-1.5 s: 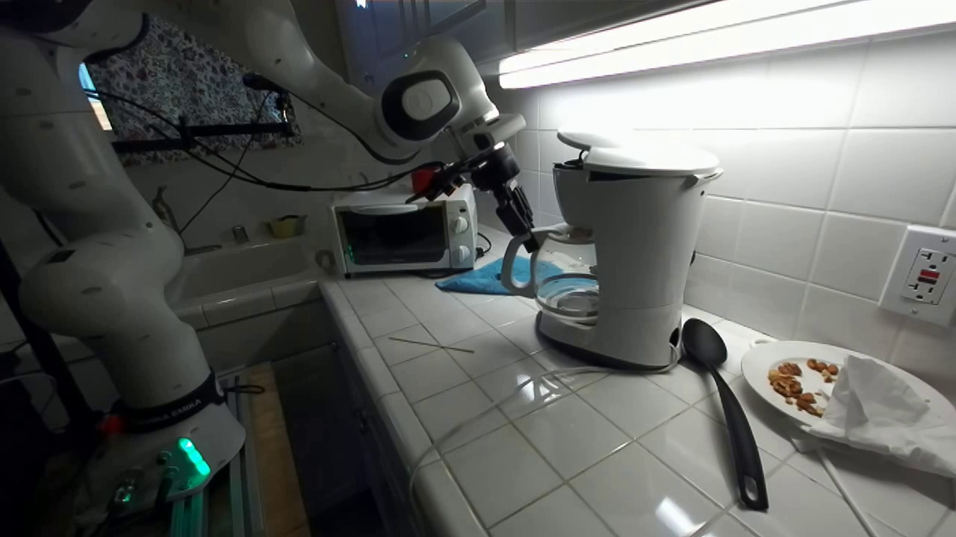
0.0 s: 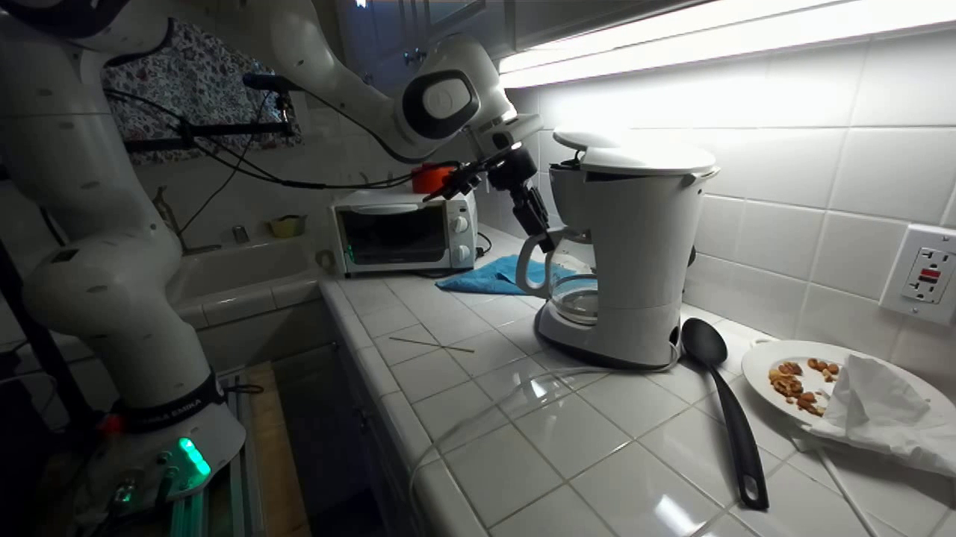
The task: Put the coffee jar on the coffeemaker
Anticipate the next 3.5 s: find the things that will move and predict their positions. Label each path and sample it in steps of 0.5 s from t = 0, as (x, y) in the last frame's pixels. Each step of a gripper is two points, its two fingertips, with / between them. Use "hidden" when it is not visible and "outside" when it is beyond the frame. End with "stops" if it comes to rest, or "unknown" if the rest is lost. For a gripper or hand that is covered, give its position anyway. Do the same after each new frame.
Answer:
gripper: (549, 250)/(551, 244) (550, 253)/(551, 246) (547, 253)/(550, 240) (526, 246)/(531, 232) (479, 228)/(490, 217) (445, 222)/(456, 210) (420, 224)/(428, 211) unknown

